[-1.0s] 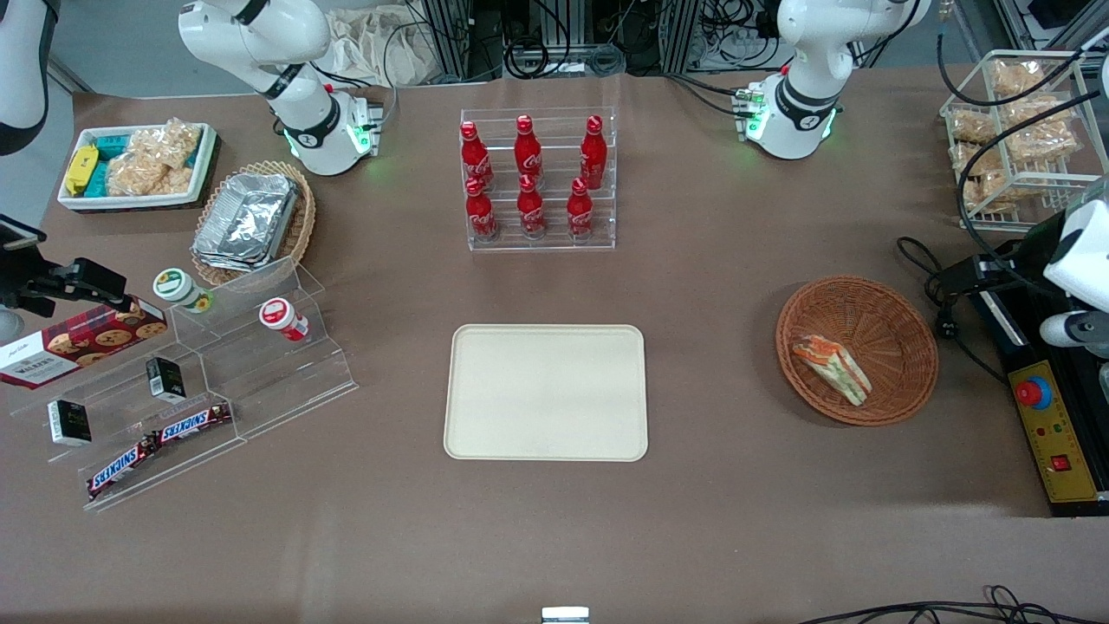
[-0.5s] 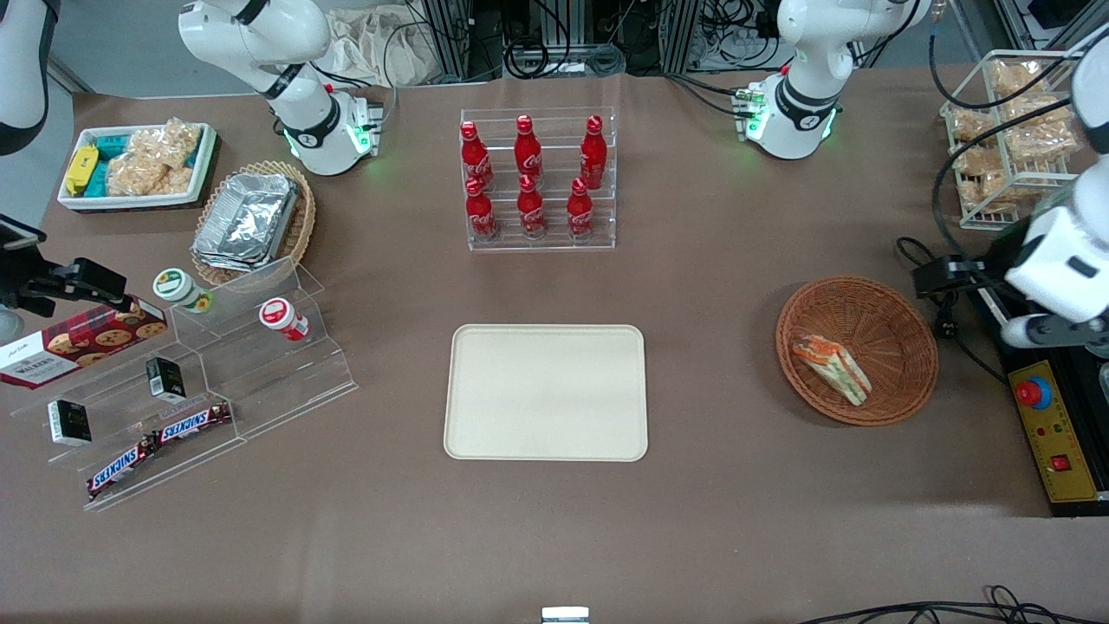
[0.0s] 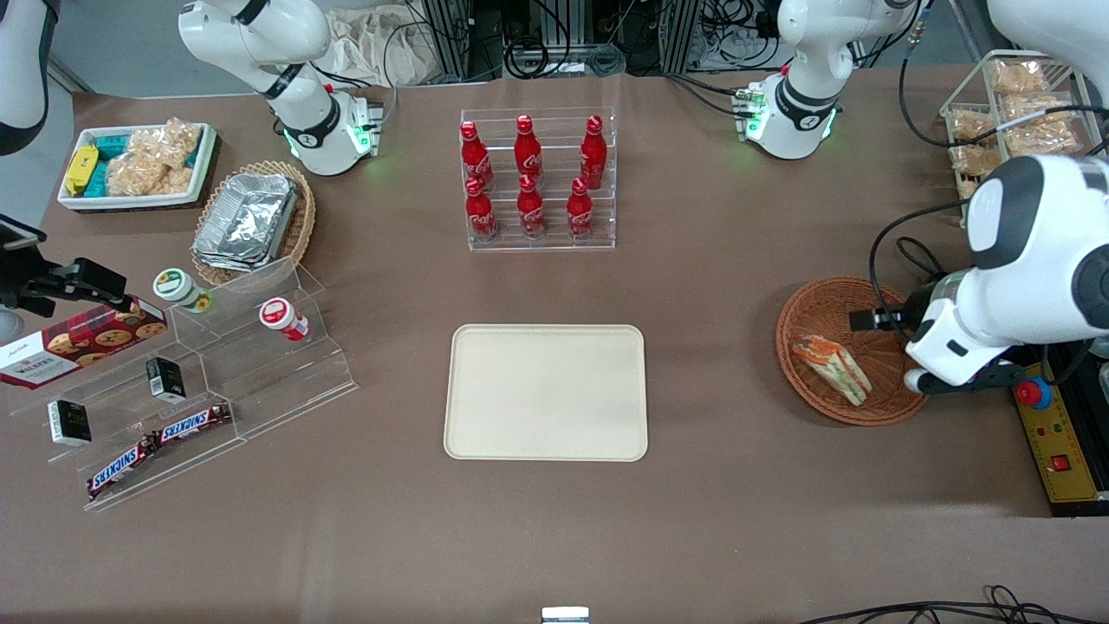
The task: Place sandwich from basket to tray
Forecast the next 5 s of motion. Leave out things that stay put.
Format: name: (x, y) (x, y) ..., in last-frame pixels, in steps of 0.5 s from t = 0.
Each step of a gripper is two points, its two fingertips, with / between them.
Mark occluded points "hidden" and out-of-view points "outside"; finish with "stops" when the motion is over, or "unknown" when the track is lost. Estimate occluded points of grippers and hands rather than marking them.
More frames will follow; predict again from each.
wrapped triangular sandwich: (834, 369) (834, 369) (836, 366) (839, 364) (873, 343) (869, 321) (728, 342) (665, 368) (632, 393) (619, 402) (619, 402)
gripper: (857, 323)/(915, 316) (840, 362)/(886, 341) (836, 390)/(869, 359) (826, 381)/(851, 358) (876, 351)/(891, 340) (885, 312)/(897, 309) (705, 326)/(716, 327) (630, 364)/(640, 365) (613, 393)/(622, 394) (618, 381)/(655, 380) (719, 352)/(781, 341)

